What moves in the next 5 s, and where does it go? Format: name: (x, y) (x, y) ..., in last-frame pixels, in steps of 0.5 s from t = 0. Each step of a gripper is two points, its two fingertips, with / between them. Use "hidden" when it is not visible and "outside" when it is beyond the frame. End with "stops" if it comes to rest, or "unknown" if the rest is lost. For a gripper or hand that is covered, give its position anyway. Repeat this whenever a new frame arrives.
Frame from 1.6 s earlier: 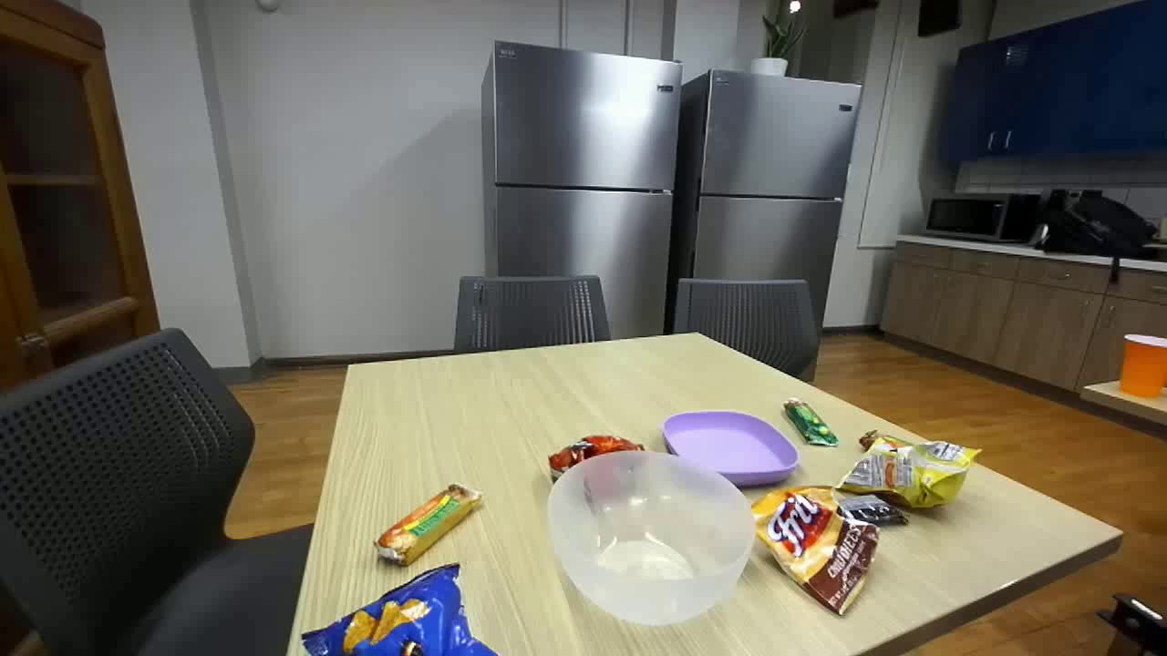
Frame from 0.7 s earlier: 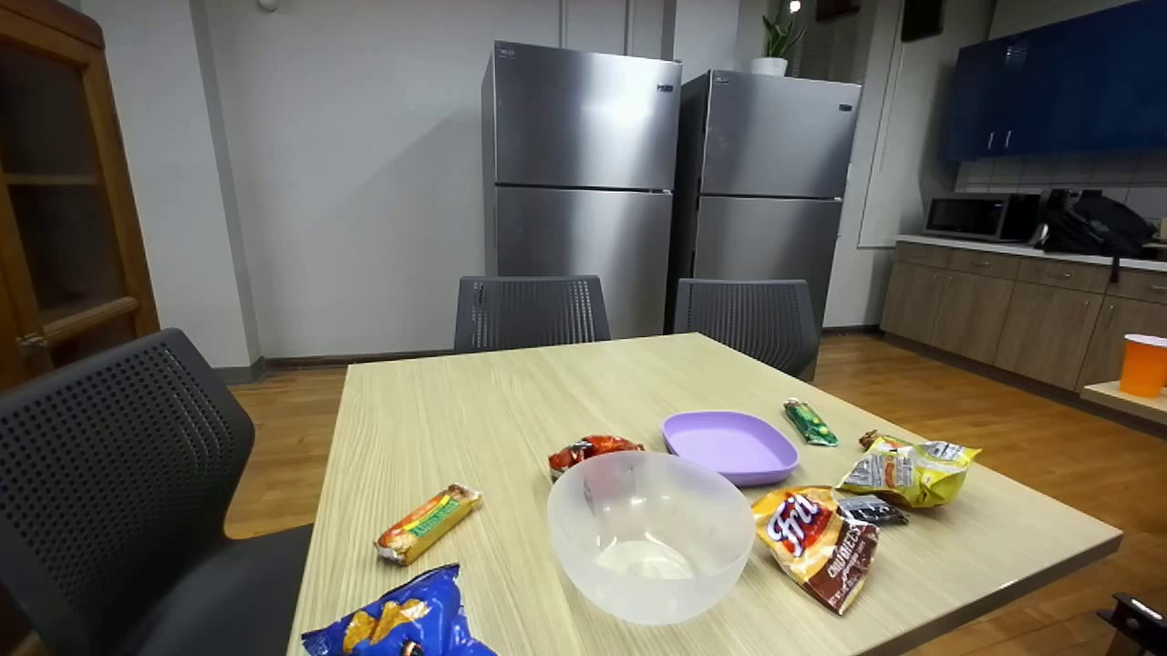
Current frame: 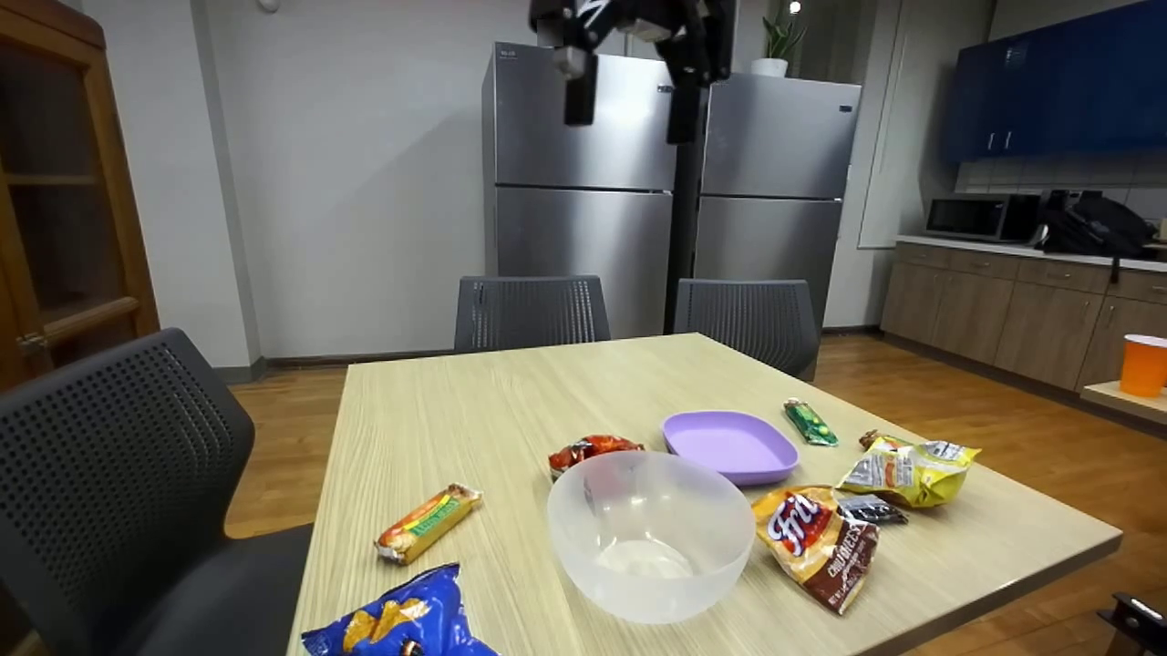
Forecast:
gripper: (673, 141)/(584, 124) (546, 240)/(447, 234) (514, 308)/(416, 319) (515, 309)/(417, 320) (475, 431)/(361, 470) (490, 542)/(378, 603) (504, 604)/outside (493, 620)/outside (475, 624)/outside outside outside

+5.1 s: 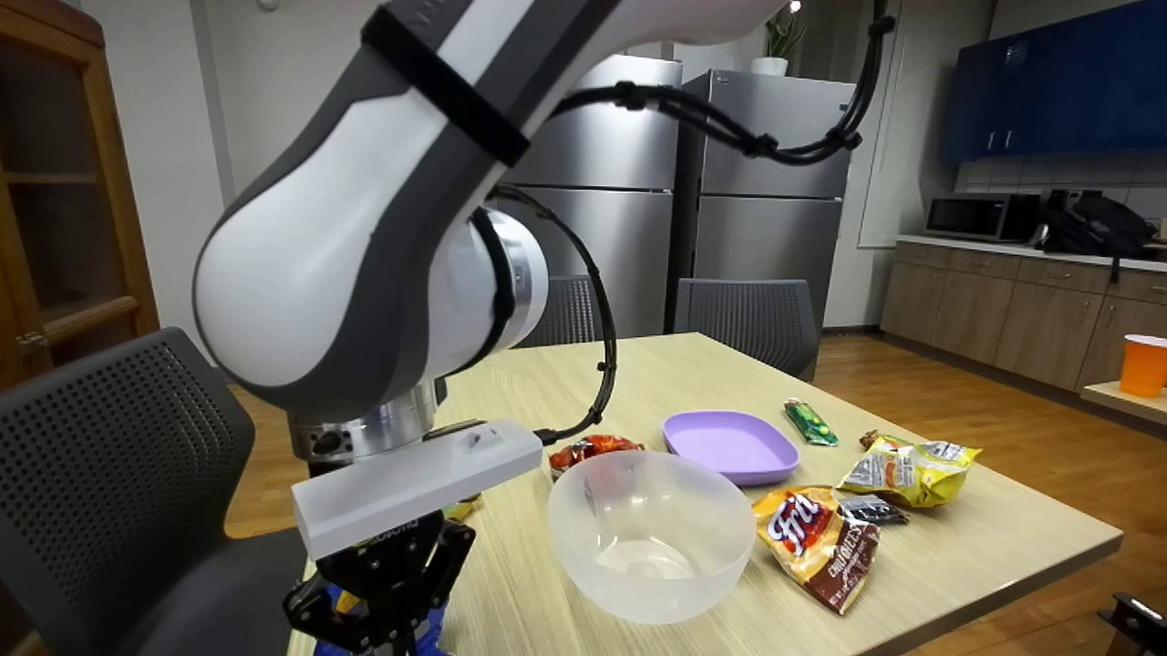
blue chip bag: (379, 620) (397, 543) (427, 473) (534, 454) (603, 490) (634, 501) (634, 530) (631, 547) stops
gripper: outside (388, 582)/(386, 584) (453, 474)/(451, 475) (555, 455)/(553, 456) (625, 500)/(624, 500) (657, 507)/(655, 508) (669, 500)/(641, 510) (669, 458)/(593, 481) (662, 441)/(574, 466) (633, 444)/(539, 461) (570, 434)/(476, 439)

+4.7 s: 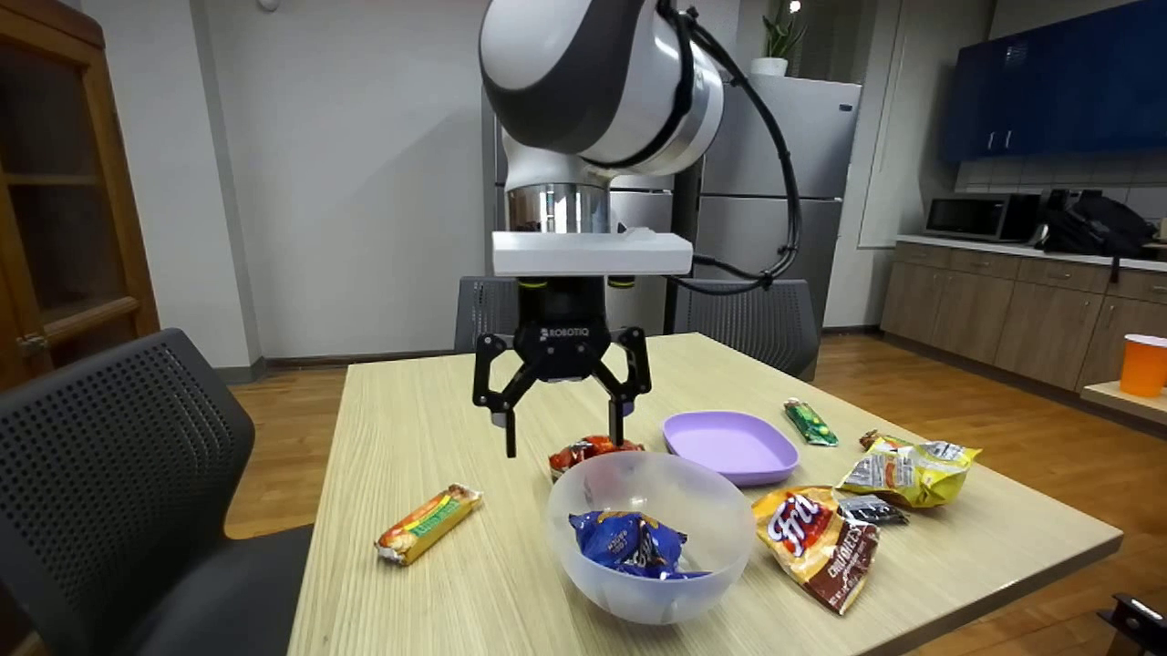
orange granola bar: (429, 523) (429, 523) (429, 523) (429, 523) (429, 523) (429, 523) (429, 523) (429, 523) (427, 513) (425, 498) (424, 483)
gripper: (614, 442)/(519, 455) (547, 431)/(454, 433) (485, 449)/(397, 445) (456, 477)/(374, 469) (456, 498)/(381, 488) (457, 517)/(386, 506) (457, 524)/(389, 512) (460, 535)/(394, 523) (455, 541)/(404, 531) (442, 542)/(412, 536) (432, 512)/(400, 507)

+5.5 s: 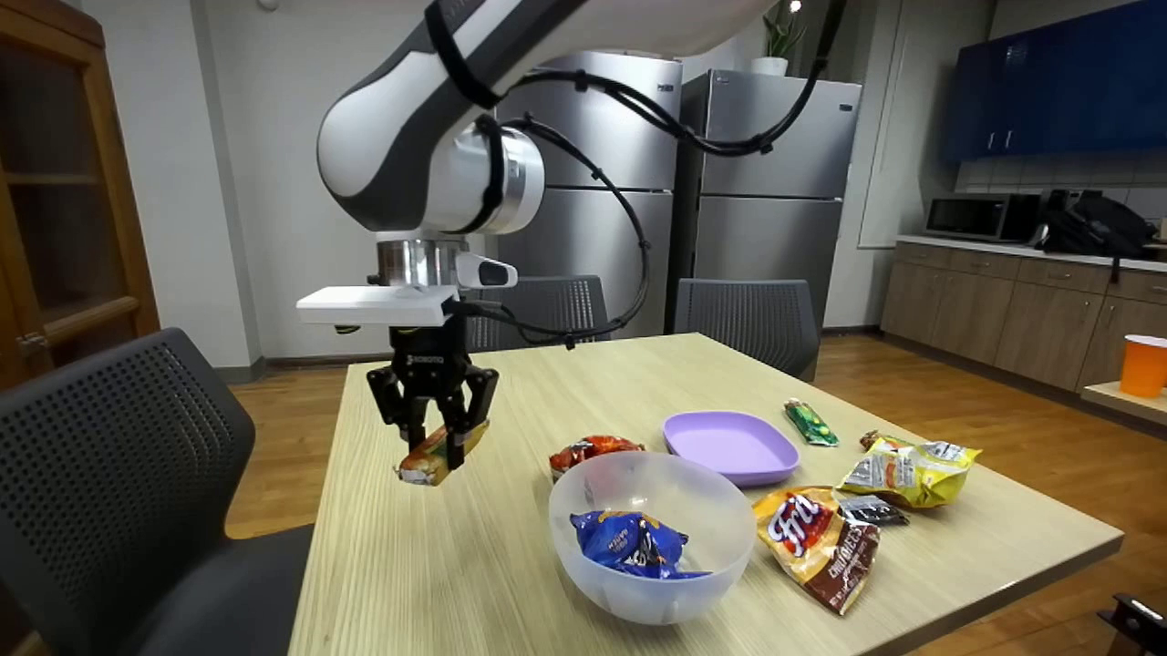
orange granola bar: (443, 450) (498, 435) (554, 421) (586, 414) (620, 407) (673, 397) (714, 400) (734, 415) (730, 422) (722, 428) (712, 434)
gripper: (455, 465)/(421, 464) (514, 449)/(480, 448) (570, 436)/(537, 436) (594, 429)/(561, 430) (637, 418)/(605, 419) (691, 406)/(660, 408) (735, 409)/(705, 411) (755, 427)/(726, 429) (753, 438)/(726, 440) (735, 435)/(708, 437) (723, 426)/(680, 430)

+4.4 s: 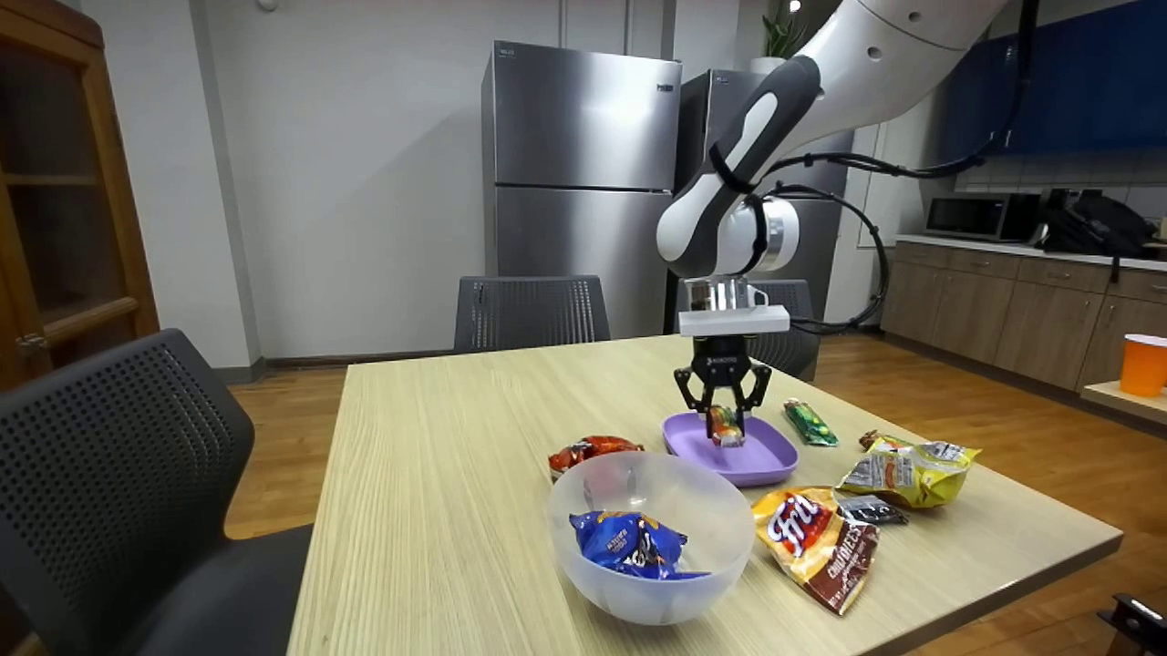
orange granola bar: (724, 426) (714, 433) (705, 439) stops
gripper: (740, 436)/(713, 438) (723, 432)/(686, 436) (717, 395)/(660, 399) (687, 410)/(626, 408) (680, 441)/(618, 434) (680, 455)/(617, 446) (681, 456)/(618, 447) (675, 454)/(613, 443) (666, 464)/(608, 452) (646, 470)/(624, 465) (629, 465)/(629, 465)

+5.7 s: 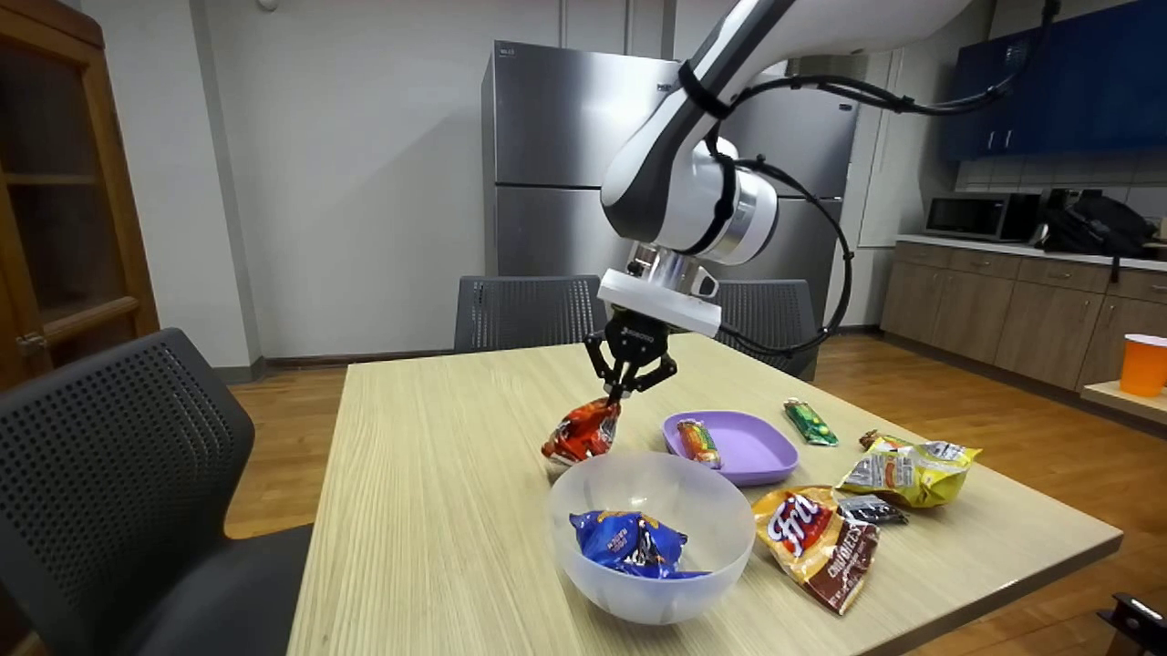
blue chip bag: (631, 547) (631, 547) (631, 547) (631, 547) (631, 547) (633, 547) (646, 547) (652, 546) stops
red chip bag: (583, 432) (597, 415) (610, 398) (617, 399) (615, 439) (611, 477) (605, 499) (604, 502) (602, 503) stops
gripper: (611, 412)/(610, 412) (620, 364)/(619, 364) (639, 354)/(638, 354) (652, 356)/(651, 356) (647, 387)/(646, 387) (638, 435)/(637, 435) (623, 457)/(622, 457) (624, 458)/(595, 456) (642, 440)/(569, 432) (648, 406)/(572, 395) (679, 385)/(607, 371)

